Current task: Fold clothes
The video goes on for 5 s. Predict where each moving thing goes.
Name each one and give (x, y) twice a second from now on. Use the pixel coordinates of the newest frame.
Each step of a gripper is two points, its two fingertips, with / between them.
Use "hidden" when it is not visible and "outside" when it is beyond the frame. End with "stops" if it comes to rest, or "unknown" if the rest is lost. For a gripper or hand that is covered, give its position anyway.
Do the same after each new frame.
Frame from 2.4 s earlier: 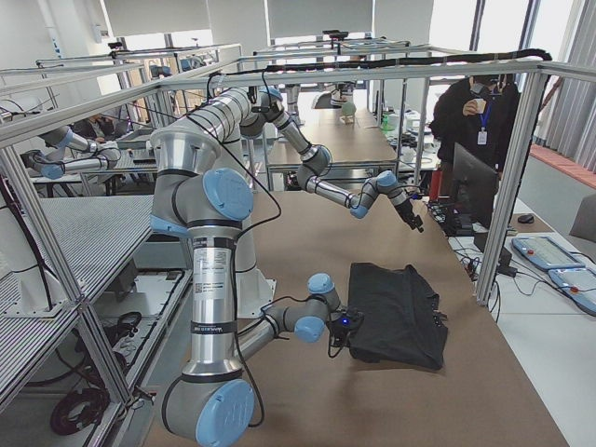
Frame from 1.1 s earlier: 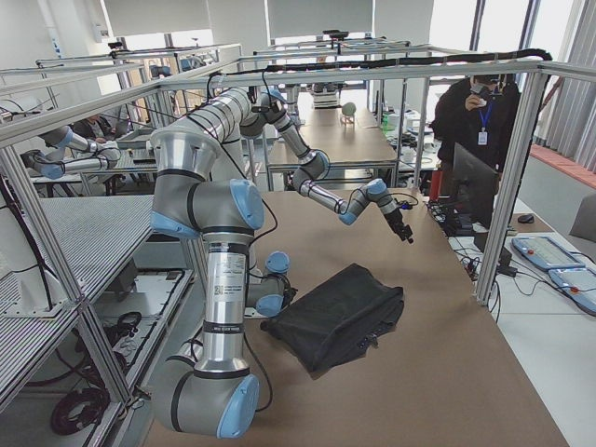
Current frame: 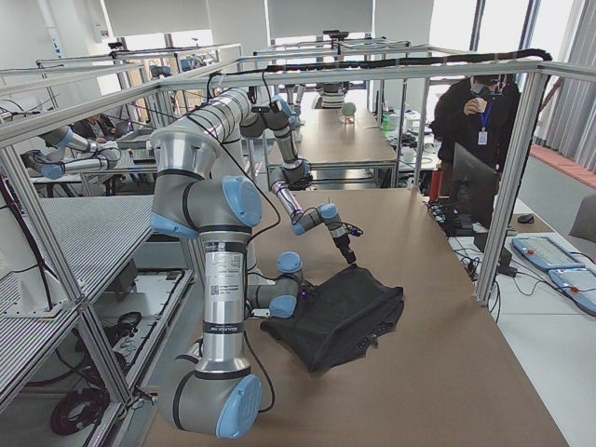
black garment: (337, 317) (337, 317) (337, 316) (347, 309) (363, 300) (380, 297) stops
left gripper: (300, 317)/(306, 313) (300, 317)/(306, 313) (300, 317)/(306, 313) (301, 317)/(307, 313) (302, 317)/(309, 313) (305, 317)/(312, 313) (313, 310)/(318, 308) (320, 303)/(325, 302) (327, 301)/(332, 299) (328, 304)/(333, 302) (329, 307)/(334, 305)
right gripper: (350, 264)/(356, 263) (350, 264)/(354, 263) (348, 262)/(351, 261) (363, 255)/(366, 254) (394, 252)/(396, 251) (431, 260)/(434, 259) (431, 258)/(434, 256) (431, 255)/(435, 252) (426, 250)/(431, 247) stops

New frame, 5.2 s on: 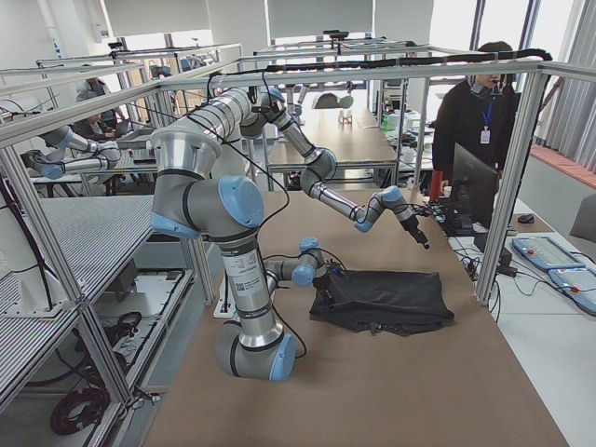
left gripper: (330, 308)/(334, 306) (327, 308)/(332, 306) (325, 309)/(329, 307) (324, 311)/(329, 309) (331, 313)/(336, 311) (338, 315)/(342, 313) (343, 314)/(348, 312) (349, 313)/(354, 311) (354, 312)/(358, 311) (353, 316)/(357, 314) (352, 319)/(356, 317)

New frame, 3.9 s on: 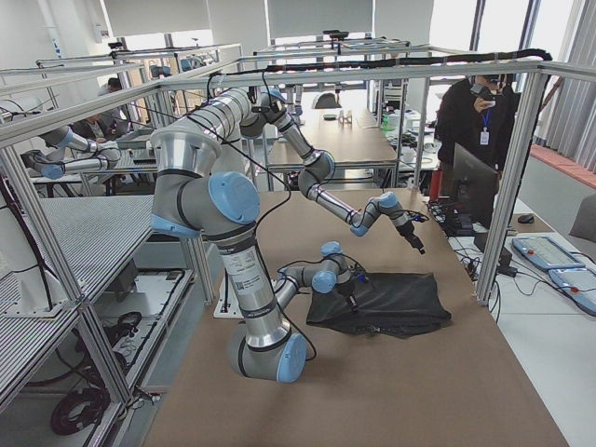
left gripper: (354, 312)/(359, 310) (353, 315)/(358, 313) (352, 318)/(357, 317) (352, 321)/(357, 320) (361, 323)/(366, 321) (370, 324)/(375, 322) (380, 333)/(384, 330) (389, 344)/(394, 341) (399, 341)/(404, 338) (409, 328)/(413, 326) (414, 333)/(419, 332)

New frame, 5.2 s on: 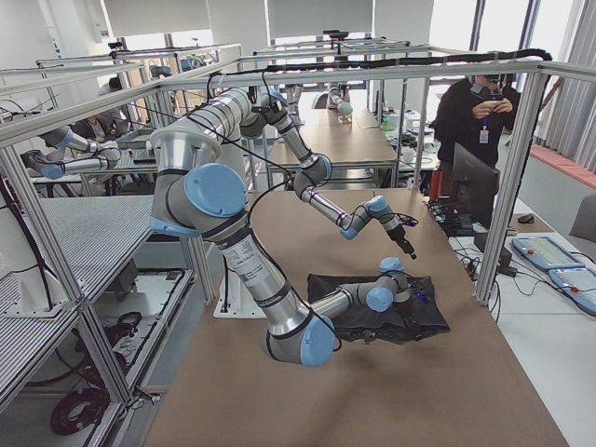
left gripper: (416, 340)/(421, 338) (411, 339)/(415, 337) (369, 330)/(376, 329) (328, 320)/(337, 322) (301, 316)/(312, 320) (297, 320)/(308, 324) (300, 323)/(308, 327) (307, 324)/(311, 325) (308, 323)/(311, 324) stops
right gripper: (413, 260)/(416, 257) (410, 258)/(413, 255) (409, 258)/(413, 255) (408, 257)/(413, 255) (407, 256)/(411, 254) (404, 254)/(408, 251) (403, 253)/(407, 251) (403, 253)/(407, 251) (380, 258)/(386, 256) (343, 264)/(352, 265) (317, 271)/(327, 271)

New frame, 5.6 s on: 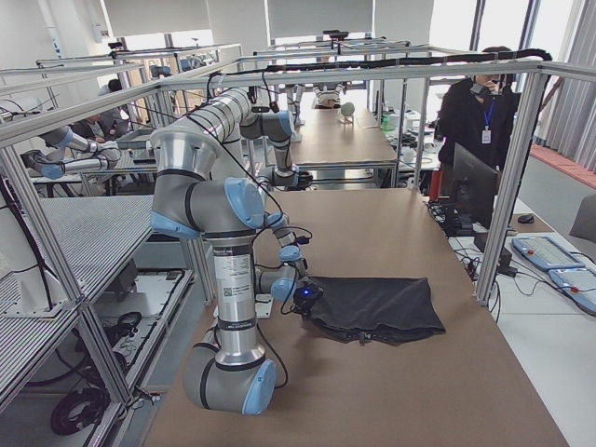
black garment: (373, 309) (373, 309) (372, 306) (374, 304) (383, 305) (389, 307) stops
left gripper: (304, 319)/(307, 320) (304, 319)/(307, 320) (310, 309)/(313, 310) (333, 293)/(336, 294) (373, 291)/(376, 292) (402, 299)/(405, 300) (409, 303)/(414, 304) (415, 307)/(423, 308) (444, 339)/(450, 341) outside outside
right gripper: (302, 277)/(312, 276) (308, 275)/(313, 274) (312, 260)/(315, 259) (327, 244)/(330, 243) (358, 249)/(361, 248) (383, 259)/(387, 258) (398, 259)/(403, 258) (412, 260)/(419, 258) (413, 243)/(418, 241) (397, 220)/(403, 219) (380, 196)/(386, 197)

